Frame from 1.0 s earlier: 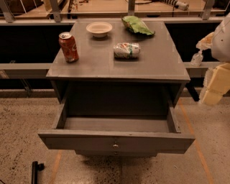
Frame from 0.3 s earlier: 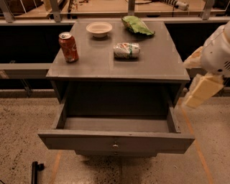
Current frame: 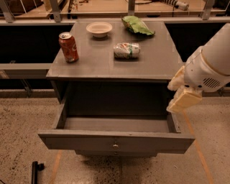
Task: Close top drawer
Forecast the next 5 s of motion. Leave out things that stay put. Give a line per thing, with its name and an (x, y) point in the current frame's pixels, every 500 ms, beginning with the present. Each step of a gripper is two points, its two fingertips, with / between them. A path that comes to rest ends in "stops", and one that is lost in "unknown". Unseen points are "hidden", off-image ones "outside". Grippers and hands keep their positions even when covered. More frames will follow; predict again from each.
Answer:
gray top drawer: (116, 120) (116, 120) (116, 120) (116, 120) (116, 120) (116, 120) (116, 120) (117, 119) (117, 115) (117, 109) (117, 104)
robot gripper with yellow fingers: (169, 87)/(168, 110) (159, 116)/(159, 125) (153, 131)/(153, 135) (148, 138)/(148, 142) (143, 145)/(143, 150) (143, 145)/(142, 150) (142, 144)/(141, 150) (141, 142)/(140, 148) (142, 137)/(141, 142) (141, 127)/(140, 132) (140, 120)/(139, 125)

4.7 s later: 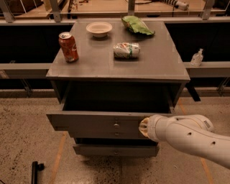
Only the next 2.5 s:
gray top drawer: (117, 107) (117, 102) (117, 98) stops
robot gripper with yellow fingers: (141, 124)/(140, 129) (140, 118)/(139, 123) (139, 113)/(138, 118) (139, 114)/(138, 118) (141, 120)/(141, 124) (144, 124)/(144, 128)

